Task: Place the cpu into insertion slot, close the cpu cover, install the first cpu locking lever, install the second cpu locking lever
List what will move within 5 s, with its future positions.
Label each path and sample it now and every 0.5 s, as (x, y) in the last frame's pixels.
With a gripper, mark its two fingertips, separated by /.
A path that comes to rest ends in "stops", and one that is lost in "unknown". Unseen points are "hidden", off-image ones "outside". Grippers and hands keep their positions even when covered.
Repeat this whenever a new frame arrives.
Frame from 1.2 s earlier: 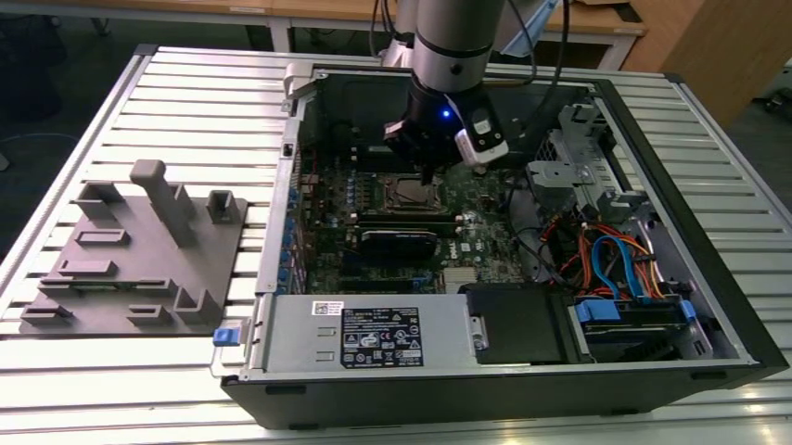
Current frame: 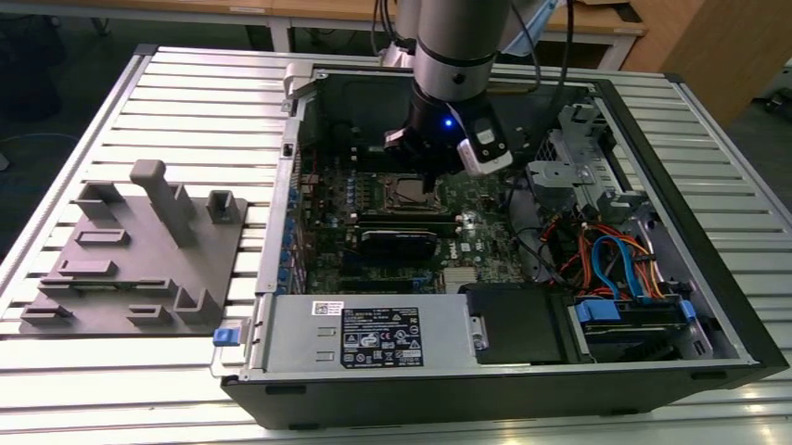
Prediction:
metal cpu locking lever: (428, 194) (428, 194) (426, 195) (423, 195) (419, 196) (415, 197) (413, 198) (411, 199) stops
gripper: (426, 196)/(426, 196) (427, 198)/(426, 198) (427, 202)/(427, 202) (425, 206)/(424, 206) (415, 207)/(415, 207) (409, 209)/(408, 209) (402, 211)/(401, 211) (398, 213)/(398, 212) (397, 214)/(397, 214) stops

